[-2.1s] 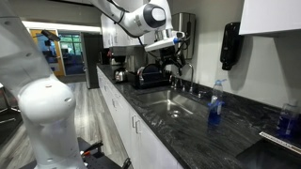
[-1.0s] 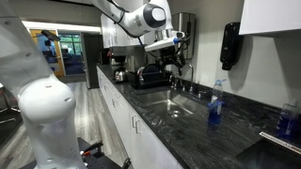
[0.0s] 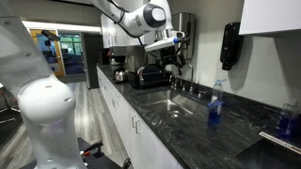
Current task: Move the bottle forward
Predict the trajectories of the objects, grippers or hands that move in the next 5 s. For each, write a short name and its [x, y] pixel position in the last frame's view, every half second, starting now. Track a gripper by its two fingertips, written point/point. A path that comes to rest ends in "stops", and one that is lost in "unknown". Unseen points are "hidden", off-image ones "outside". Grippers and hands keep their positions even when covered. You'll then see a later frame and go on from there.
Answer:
gripper: [180, 76]/[165, 78] [180, 76]/[165, 78] [180, 76]/[165, 78] [180, 76]/[165, 78] [180, 76]/[165, 78] [180, 76]/[165, 78] [180, 76]/[165, 78] [187, 79]/[172, 79] [196, 89]/[181, 86] [199, 89]/[184, 86] [203, 87]/[188, 84]

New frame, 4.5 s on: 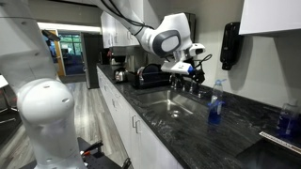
gripper: [199, 89]/[184, 86] [203, 87]/[187, 84] [209, 88]/[192, 86] [215, 91]/[199, 88] [215, 91]/[199, 88] [213, 94]/[198, 91] [222, 91]/[206, 90] [232, 95]/[215, 94] [228, 102]/[215, 101] [223, 103]/[216, 102] [222, 96]/[217, 95]

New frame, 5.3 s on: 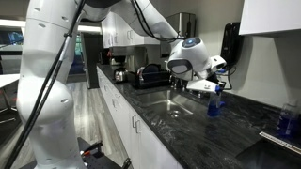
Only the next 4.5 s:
clear bottle with blue liquid: [216, 96] [206, 98] [196, 100] [192, 103] [190, 107] [190, 109] [191, 111] stops
gripper: [219, 96]/[214, 95] [210, 99]/[205, 98] [199, 98]/[194, 97] [194, 102]/[190, 101] [193, 105]/[189, 103] [196, 108]/[187, 105] [199, 105]/[185, 101] [201, 100]/[186, 97] [205, 92]/[189, 89] [208, 94]/[192, 91]

